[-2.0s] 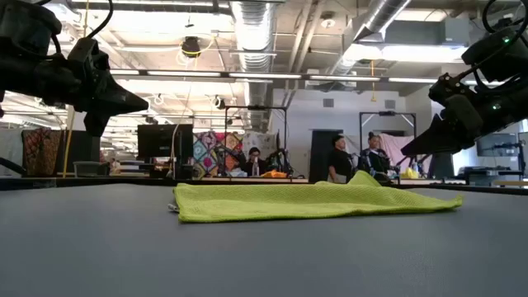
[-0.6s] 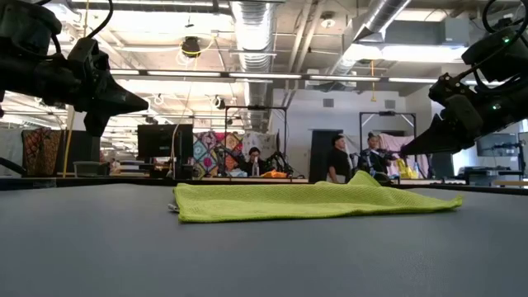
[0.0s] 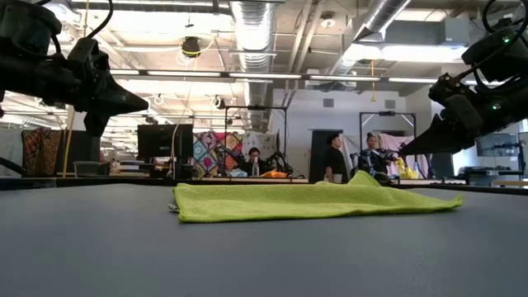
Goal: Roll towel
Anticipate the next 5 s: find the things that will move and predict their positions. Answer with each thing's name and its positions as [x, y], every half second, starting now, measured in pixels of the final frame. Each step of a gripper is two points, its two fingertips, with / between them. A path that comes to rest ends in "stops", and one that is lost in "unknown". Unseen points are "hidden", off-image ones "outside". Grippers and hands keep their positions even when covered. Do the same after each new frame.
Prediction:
left gripper: [148, 106]/[148, 104] [148, 108]/[148, 106] [145, 89]/[145, 86] [147, 84]/[147, 82] [153, 90]/[153, 87] [158, 96]/[158, 92] [200, 125]/[202, 121] [214, 144]/[221, 142] [203, 159]/[224, 164] [205, 209]/[230, 204] [198, 218]/[209, 214]
right gripper: [403, 153]/[401, 150] [403, 153]/[401, 150] [391, 120]/[390, 118] [408, 125]/[400, 121] [444, 154]/[424, 149] [480, 183]/[448, 177] [471, 213]/[446, 202] [453, 211]/[437, 201] [447, 210]/[439, 206] [446, 210]/[440, 207] [443, 193]/[437, 190]

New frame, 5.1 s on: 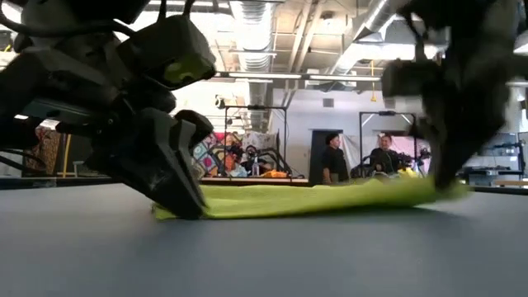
lime green towel: [299, 198] [278, 138] [262, 119] [248, 143] [237, 187] [232, 199] [228, 203] [228, 207] [217, 213] [215, 214] [254, 199]
left gripper: [196, 218]/[204, 214] [209, 72]/[214, 70] [196, 41]/[200, 39] [160, 82]/[166, 80] [119, 153]/[125, 151] [133, 161]/[138, 159] [160, 155]/[163, 152] [165, 181]/[169, 179] [155, 178]/[159, 176] [154, 161]/[157, 158] [159, 157]/[162, 154]
right gripper: [442, 189]/[436, 186] [352, 60]/[347, 58] [320, 54]/[316, 52] [337, 80]/[328, 73] [346, 107]/[328, 89] [351, 146]/[338, 132] [355, 187]/[349, 182] [333, 178]/[329, 176] [255, 167]/[251, 165] [242, 185]/[237, 184] [274, 167]/[270, 166]

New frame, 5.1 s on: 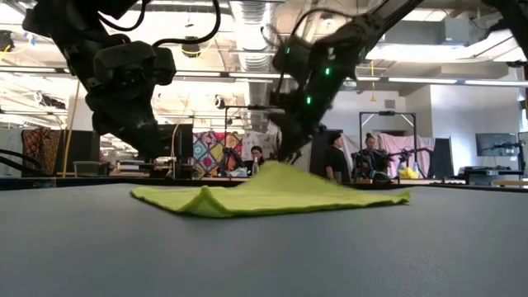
lime green towel: [264, 195] [261, 200] [250, 201] [239, 201] [231, 202] [231, 202] [256, 199] [267, 198] [268, 198] [268, 199] [261, 199]
left gripper: [160, 157]/[163, 154] [167, 188]/[172, 186] [166, 174]/[170, 172] [165, 160]/[168, 158] [158, 155]/[162, 153] [132, 183]/[137, 181] [143, 178]/[148, 176] [175, 158]/[179, 156] [165, 188]/[170, 186] [159, 200]/[164, 199] [152, 164]/[157, 161]
right gripper: [282, 162]/[278, 160] [320, 166]/[316, 163] [309, 160]/[305, 157] [298, 155]/[295, 152] [287, 157]/[283, 154] [273, 191]/[268, 190] [303, 186]/[299, 184] [318, 160]/[314, 158] [326, 175]/[321, 173] [330, 190]/[324, 187] [352, 157]/[347, 154]

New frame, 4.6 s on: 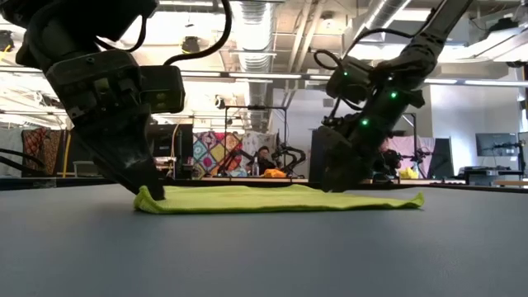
lime green towel: [268, 199] [259, 200] [259, 200] [259, 200] [260, 197] [260, 183] [246, 167] [241, 180] [243, 179] [251, 194] [251, 194]
left gripper: [158, 200]/[163, 199] [151, 154]/[156, 152] [116, 180]/[136, 180] [88, 203]/[120, 203] [95, 199]/[121, 194] [120, 147]/[127, 144] [139, 116]/[144, 114] [159, 139]/[163, 137] [168, 140]/[172, 138] [159, 147]/[165, 143] [174, 156]/[179, 153]
right gripper: [330, 192]/[324, 190] [357, 148]/[352, 145] [398, 174]/[385, 171] [431, 198]/[411, 195] [433, 207]/[418, 201] [430, 179]/[424, 177] [375, 152]/[370, 149] [348, 166]/[344, 163] [345, 167]/[341, 165] [344, 177]/[336, 168] [330, 163]/[325, 159]

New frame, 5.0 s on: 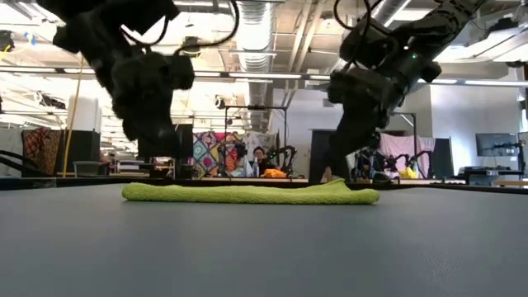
lime green towel: [251, 194] [252, 195] [260, 196] [260, 196] [270, 199] [271, 200] [271, 200] [271, 200] [271, 200] [285, 197] [273, 202]
left gripper: [174, 156]/[179, 153] [171, 192]/[176, 191] [167, 186]/[172, 186] [212, 152]/[215, 150] [226, 190]/[231, 189] [252, 131]/[256, 129] [240, 158]/[251, 155] [234, 194]/[247, 185] [236, 216]/[246, 206] [234, 202]/[240, 198] [207, 211]/[214, 206]
right gripper: [330, 163]/[325, 159] [332, 190]/[328, 187] [364, 172]/[359, 169] [353, 172]/[349, 168] [370, 205]/[364, 201] [370, 154]/[365, 151] [373, 176]/[354, 173] [375, 199]/[351, 194] [368, 211]/[352, 204] [379, 189]/[371, 184] [378, 164]/[356, 171]

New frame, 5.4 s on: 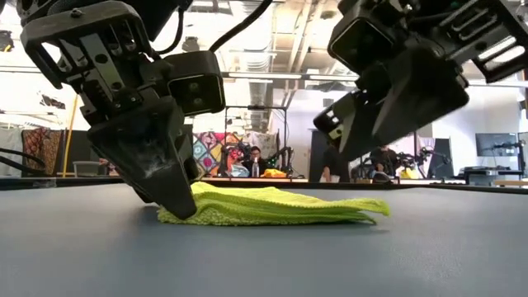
lime green towel: [264, 206] [263, 206] [259, 197] [257, 189] [256, 198] [257, 193] [257, 194] [264, 202] [260, 200] stops
left gripper: [186, 218]/[193, 212] [188, 215]/[195, 209] [191, 195]/[197, 189] [193, 178]/[199, 174] [192, 178]/[198, 175] [185, 128]/[195, 130] [208, 159]/[226, 159] [194, 214]/[214, 203] [199, 212]/[205, 206] [181, 214]/[189, 206] [181, 214]/[189, 206]
right gripper: [378, 144]/[344, 161] [371, 206]/[346, 204] [356, 206]/[347, 198] [349, 191]/[343, 187] [340, 206]/[334, 202] [342, 206]/[337, 202] [342, 206]/[337, 202] [342, 206]/[337, 202] [356, 179]/[345, 176] [410, 118]/[373, 123] [352, 177]/[322, 167]

